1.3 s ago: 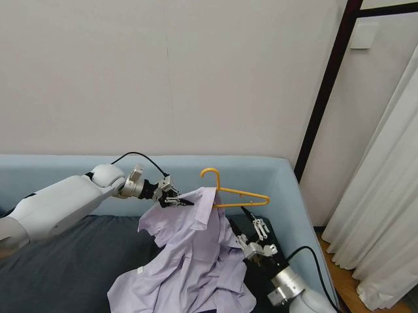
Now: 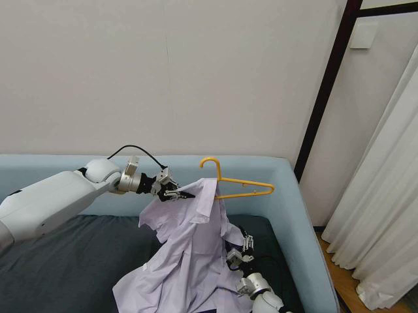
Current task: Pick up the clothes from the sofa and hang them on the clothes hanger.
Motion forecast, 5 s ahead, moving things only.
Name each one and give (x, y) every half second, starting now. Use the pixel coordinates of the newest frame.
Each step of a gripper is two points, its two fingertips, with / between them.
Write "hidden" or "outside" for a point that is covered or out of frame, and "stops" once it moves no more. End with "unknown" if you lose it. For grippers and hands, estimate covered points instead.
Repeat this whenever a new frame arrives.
lavender shirt: (188, 256) (190, 254) (191, 253) (192, 251) (191, 253) (191, 253) (189, 250) (187, 248) (186, 248) (185, 246) (190, 241)
orange clothes hanger: (219, 184) (217, 184) (215, 183) (211, 183) (195, 190) (190, 196) (183, 193) (177, 198) (179, 200) (179, 193) (188, 185)
robot's left gripper: (192, 195)/(192, 196) (195, 194)/(195, 194) (191, 191)/(191, 192) (186, 192)/(186, 193) (172, 194)/(172, 195) (169, 199)/(169, 200) (166, 186)/(166, 187) (157, 200)/(157, 200) (159, 199)/(159, 200) (154, 190)/(154, 190) (166, 186)/(166, 186)
robot's right gripper: (241, 229)/(228, 241) (232, 229)/(226, 233) (234, 229)/(234, 229) (241, 207)/(241, 207) (240, 199)/(240, 199) (234, 192)/(234, 192) (235, 191)/(235, 191) (238, 187)/(238, 187) (232, 186)/(232, 186) (237, 187)/(237, 187) (226, 188)/(226, 188)

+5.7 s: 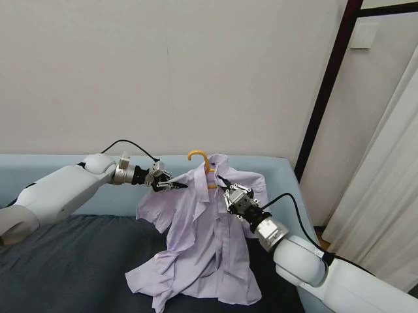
lavender shirt: (202, 231) (214, 209) (231, 195) (249, 200) (242, 209) (238, 218) (245, 227) (253, 236) (258, 240) (258, 228) (270, 212)
orange clothes hanger: (209, 175) (217, 152) (236, 141) (244, 141) (233, 153) (226, 164) (233, 175) (241, 186) (247, 191) (253, 174) (271, 147)
robot's left gripper: (185, 185)/(185, 186) (190, 159)/(190, 159) (215, 154)/(215, 154) (215, 151)/(215, 152) (206, 152)/(206, 153) (198, 173)/(198, 174) (213, 190)/(213, 190) (216, 193)/(216, 194) (218, 191)/(218, 191) (217, 161)/(217, 174) (206, 115)/(216, 140)
robot's right gripper: (220, 179)/(219, 179) (228, 157)/(228, 157) (247, 162)/(247, 162) (254, 171)/(247, 177) (272, 183)/(249, 201) (282, 165)/(261, 194) (292, 183)/(275, 208) (281, 199)/(275, 211) (272, 210)/(271, 211) (278, 189)/(277, 190) (290, 170)/(289, 170)

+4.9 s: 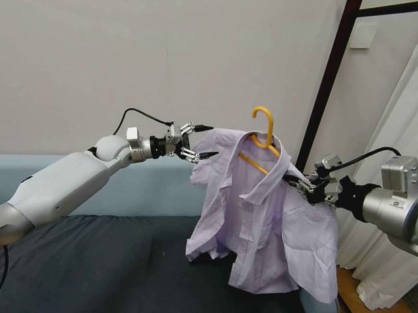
lavender shirt: (266, 214) (284, 205) (300, 209) (300, 211) (299, 214) (300, 212) (300, 210) (302, 204) (317, 198) (327, 184) (328, 156)
orange clothes hanger: (266, 151) (289, 134) (304, 134) (302, 136) (299, 139) (301, 138) (302, 135) (318, 129) (349, 125) (366, 110) (363, 80)
robot's left gripper: (210, 126)/(216, 150) (210, 122)/(230, 137) (249, 147)/(273, 160) (264, 153)/(276, 158) (268, 156)/(268, 156) (270, 152)/(270, 152) (262, 155)/(264, 156) (217, 175)/(234, 180) (184, 194)/(211, 199) (178, 205)/(205, 207) (169, 212)/(195, 214)
robot's right gripper: (287, 175)/(285, 176) (309, 159)/(308, 159) (320, 161)/(319, 162) (319, 164)/(317, 164) (318, 167)/(316, 168) (320, 166)/(318, 167) (318, 164)/(316, 164) (335, 151)/(333, 151) (361, 145)/(359, 145) (375, 129)/(373, 129) (371, 83)/(370, 83)

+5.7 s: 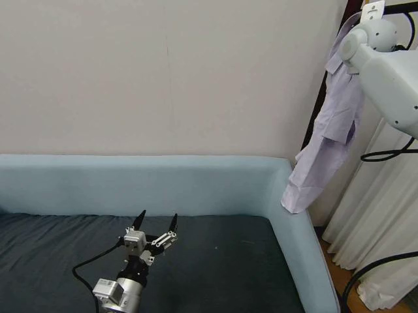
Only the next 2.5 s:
orange clothes hanger: (360, 37) (367, 35) (365, 40) (362, 48) (359, 51) (357, 52)
robot's left gripper: (145, 213)/(174, 216) (145, 211)/(175, 214) (142, 212)/(173, 215) (139, 220)/(168, 221) (143, 231)/(172, 231) (148, 254)/(175, 254)
robot's right gripper: (365, 51)/(363, 51) (374, 51)/(372, 51) (369, 61)/(367, 60) (361, 72)/(347, 73) (373, 96)/(334, 100) (370, 218)/(331, 216)

